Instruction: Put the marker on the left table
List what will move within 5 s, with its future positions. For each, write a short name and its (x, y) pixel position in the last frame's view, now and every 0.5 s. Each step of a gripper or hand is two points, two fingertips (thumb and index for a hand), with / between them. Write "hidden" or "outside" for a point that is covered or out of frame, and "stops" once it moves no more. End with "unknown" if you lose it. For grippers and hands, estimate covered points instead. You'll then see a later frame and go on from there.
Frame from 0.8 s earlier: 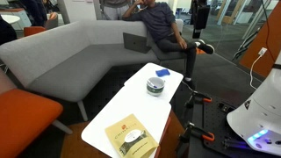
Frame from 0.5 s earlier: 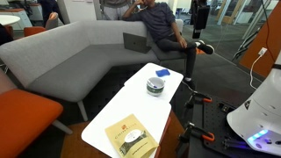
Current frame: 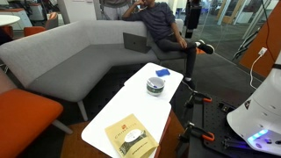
white marker with blue cap: (152, 84) (152, 84) (152, 84) (152, 84) (152, 84) (152, 84) (152, 84) (152, 84) (154, 84) (155, 75) (148, 72)
light-shirted bystander's right hand: outside outside outside outside outside outside outside (200, 9)/(200, 12) (199, 11)/(200, 13) (210, 13)/(210, 16) (218, 16)/(219, 19)
gripper: (186, 26)/(188, 37) (168, 44)/(167, 52) (160, 64)/(157, 71) (158, 72)/(154, 78) (158, 79)/(155, 83) (157, 80)/(154, 84) (154, 83)/(152, 87) (155, 87)/(154, 88) (155, 85)/(154, 86) (161, 74)/(160, 75) (149, 70)/(148, 71)

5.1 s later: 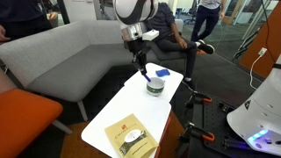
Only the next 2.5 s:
white marker with blue cap: (144, 74) (134, 92) (132, 102) (131, 107) stops
dark-shirted bystander's left hand: (5, 33)/(10, 39) (27, 25)/(33, 32) (11, 31)/(15, 39) (20, 27)/(22, 32) outside outside
light-shirted bystander's right hand: (220, 16)/(220, 19) (229, 20)/(229, 24) (239, 24)/(238, 27) (236, 24)/(235, 28) (235, 25)/(234, 29) (234, 25)/(233, 29)
gripper: (145, 73)/(144, 74) (135, 90)/(134, 91) (133, 100)/(132, 102) (134, 101)/(131, 104) (128, 83)/(120, 89) unknown

